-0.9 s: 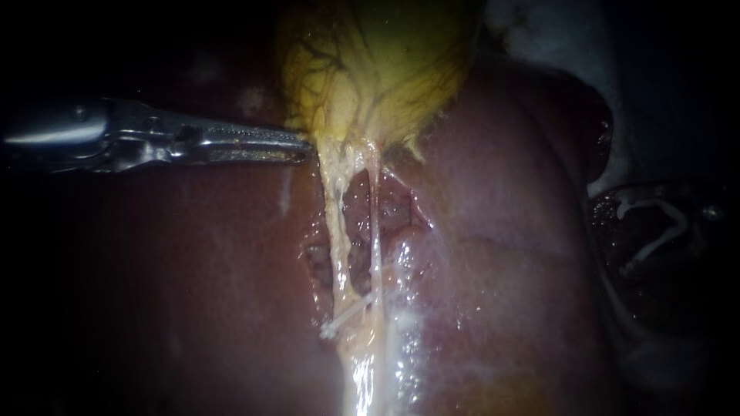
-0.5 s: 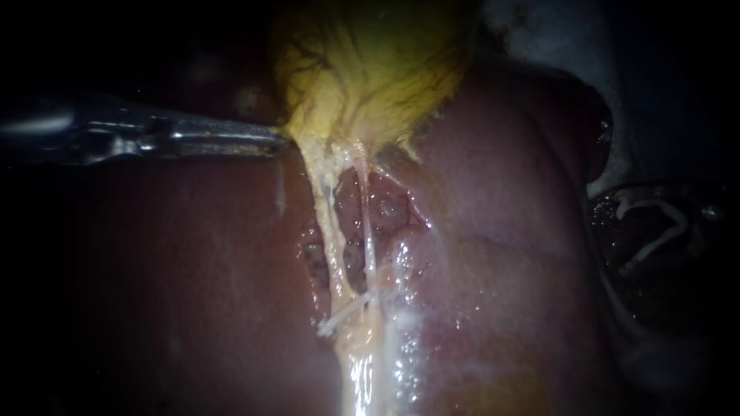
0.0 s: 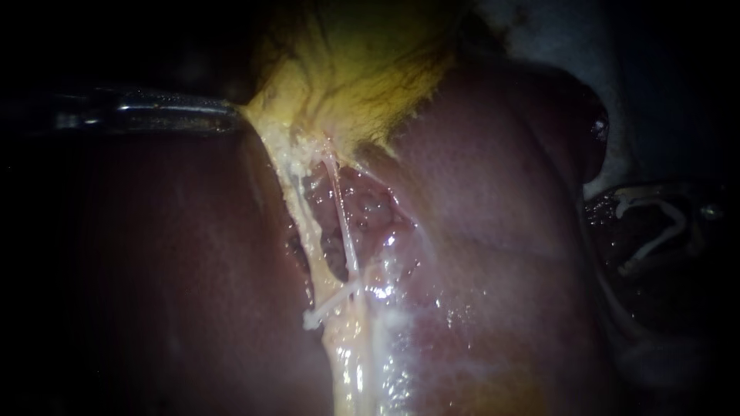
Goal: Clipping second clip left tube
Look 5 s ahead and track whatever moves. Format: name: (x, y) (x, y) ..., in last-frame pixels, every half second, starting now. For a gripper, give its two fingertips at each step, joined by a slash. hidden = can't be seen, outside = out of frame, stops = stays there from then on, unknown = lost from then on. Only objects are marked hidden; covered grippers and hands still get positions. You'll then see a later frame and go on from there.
white plastic clip: (649, 235) (616, 240) (547, 248) (479, 256) (438, 259) (405, 260) (372, 261) (357, 260) (335, 260) (325, 284) (319, 298)
right gripper: (614, 203)/(627, 285) (579, 215)/(591, 291) (509, 226)/(524, 300) (438, 238)/(456, 309) (399, 242)/(417, 310) (366, 243)/(386, 308) (334, 245)/(354, 306) (321, 244)/(336, 300) (301, 250)/(314, 302) (291, 274)/(313, 326) (284, 295)/(303, 336)

